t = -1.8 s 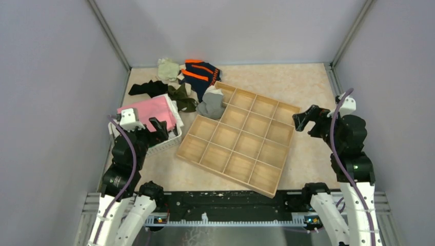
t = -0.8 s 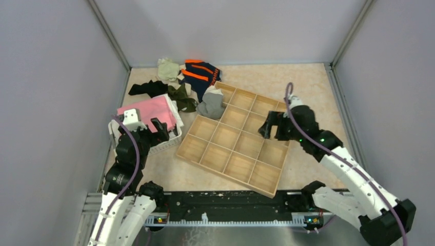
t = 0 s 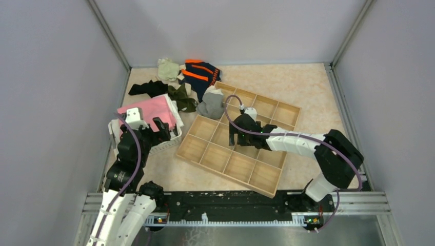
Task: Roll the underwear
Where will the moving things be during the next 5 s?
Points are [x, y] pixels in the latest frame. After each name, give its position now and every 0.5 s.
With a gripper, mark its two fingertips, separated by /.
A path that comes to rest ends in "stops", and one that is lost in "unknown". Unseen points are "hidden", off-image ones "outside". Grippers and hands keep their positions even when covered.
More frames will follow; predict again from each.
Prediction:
grey underwear with cream waistband: [211, 104] [218, 98] [241, 96] [252, 95] [252, 95] [252, 95] [251, 96] [234, 112] [221, 126] stops
wooden compartment tray: [241, 135] [251, 126] [280, 116] [294, 111] [294, 111] [294, 111] [294, 111] [294, 111] [294, 111] [300, 111] [308, 110]
robot's right gripper: [231, 140]/[248, 140] [248, 127]/[267, 129] [288, 112]/[306, 119] [290, 96]/[309, 102] [251, 101]/[268, 101] [256, 104]/[268, 103] [258, 96]/[258, 96] [227, 88]/[227, 88] [225, 112]/[236, 110] [236, 118]/[248, 117] [248, 116]/[264, 115]

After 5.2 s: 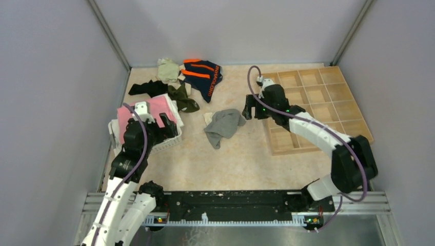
grey underwear with cream waistband: [223, 126] [223, 126] [223, 126] [223, 126] [223, 126] [223, 126] [223, 126] [223, 126] [227, 133] [235, 145] [241, 154]
white basket with pink cloth: [146, 125] [143, 126] [140, 128] [135, 130] [128, 132] stops
robot's left gripper: [153, 126]/[173, 122] [189, 116]/[207, 116] [181, 121]/[198, 116] [160, 134]/[176, 124] [165, 130]/[182, 122] [153, 131]/[171, 123] [144, 133]/[163, 125] [144, 133]/[163, 126] [146, 133]/[165, 126] [168, 135]/[185, 131] [171, 136]/[187, 131]
robot's right gripper: [243, 113]/[258, 111] [251, 135]/[265, 133] [254, 135]/[269, 134] [252, 137]/[266, 136] [219, 138]/[232, 130] [214, 133]/[223, 121] [214, 138]/[218, 126] [217, 126]/[217, 126] [236, 128]/[236, 127] [253, 150]/[253, 150] [247, 151]/[259, 146]

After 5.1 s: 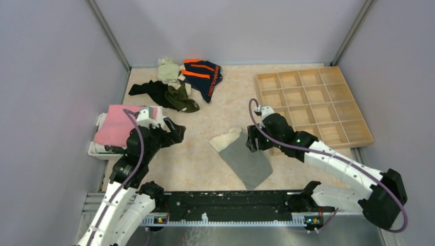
grey underwear with cream waistband: [243, 157] [243, 157] [255, 132] [264, 115] [252, 141] [243, 154] [243, 154] [243, 154] [243, 154] [243, 154] [238, 150]
robot's left gripper: [166, 131]/[184, 127] [158, 128]/[177, 126] [159, 129]/[178, 127] [159, 130]/[178, 127] [153, 130]/[172, 126] [172, 135]/[188, 132] [182, 140]/[197, 137] [205, 146]/[220, 147] [219, 142]/[231, 143] [225, 145]/[226, 145] [220, 134]/[220, 134]
robot's right gripper: [247, 144]/[260, 139] [243, 137]/[250, 134] [252, 124]/[252, 123] [269, 91]/[270, 91] [223, 159]/[228, 155] [243, 136]/[254, 132] [245, 145]/[256, 143] [255, 130]/[267, 130] [259, 136]/[271, 136] [260, 138]/[272, 138] [261, 142]/[273, 142]

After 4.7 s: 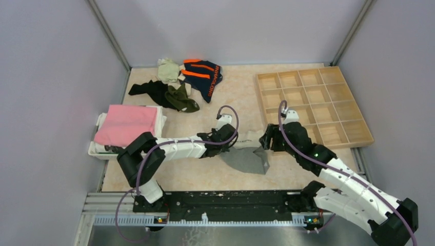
grey underwear with cream waistband: [243, 154] [234, 148] [221, 146] [220, 146] [224, 136] [228, 126] [232, 137] [236, 161] stops
robot's left gripper: [223, 143]/[223, 143] [212, 130]/[212, 130] [195, 137]/[200, 137] [188, 137]/[205, 135] [195, 137]/[201, 137] [205, 122]/[205, 122] [208, 129]/[208, 129] [201, 144]/[206, 145] [195, 127]/[210, 129] [216, 136]/[229, 143] [216, 140]/[224, 145]
robot's right gripper: [261, 139]/[273, 138] [260, 144]/[272, 144] [250, 145]/[262, 145] [236, 132]/[248, 132] [237, 129]/[238, 129] [244, 112]/[244, 112] [263, 120]/[263, 120] [261, 142]/[261, 142] [259, 135]/[259, 135] [255, 137]/[255, 137] [255, 137]/[255, 137]

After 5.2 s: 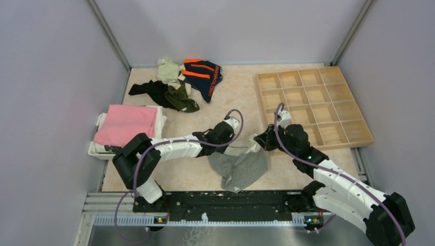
grey underwear with cream waistband: [237, 161] [237, 156] [236, 150] [236, 154] [235, 161] [235, 161] [235, 161] [236, 160] [239, 159] stops
robot's left gripper: [217, 141]/[224, 145] [218, 142]/[218, 142] [208, 127]/[208, 127] [205, 138]/[205, 138] [204, 152]/[204, 152] [198, 149]/[206, 151] [200, 152]/[207, 154] [201, 154]/[204, 154] [200, 145]/[200, 145] [198, 149]/[210, 150] [199, 152]/[208, 152]
robot's right gripper: [255, 137]/[255, 137] [256, 139]/[256, 139] [265, 136]/[266, 136] [266, 135]/[267, 135] [263, 151]/[263, 151] [262, 148]/[262, 148] [261, 148]/[261, 148] [261, 148]/[261, 148] [263, 144]/[263, 144] [263, 140]/[263, 140] [264, 141]/[264, 141]

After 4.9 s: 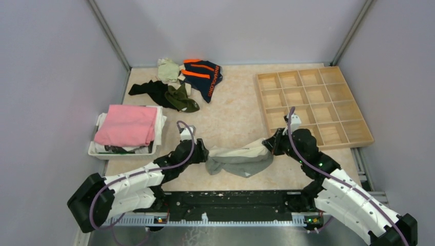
grey underwear with cream waistband: [240, 158] [240, 158] [240, 158] [234, 142] [226, 149] [224, 162] [225, 160] [223, 156] [222, 153] stops
robot's left gripper: [199, 151]/[208, 151] [204, 153]/[212, 153] [209, 153]/[209, 153] [202, 130]/[202, 130] [189, 135]/[189, 135] [184, 141]/[199, 140] [185, 129]/[202, 128] [197, 140]/[211, 141] [198, 139]/[211, 138] [195, 132]/[209, 130] [191, 128]/[207, 126]
robot's right gripper: [264, 141]/[264, 141] [263, 141]/[264, 141] [264, 141]/[264, 141] [266, 129]/[266, 129] [266, 139]/[266, 139] [251, 137]/[260, 135] [251, 133]/[262, 130] [250, 143]/[254, 142] [246, 142]/[249, 142] [245, 132]/[253, 131] [257, 129]/[266, 128]

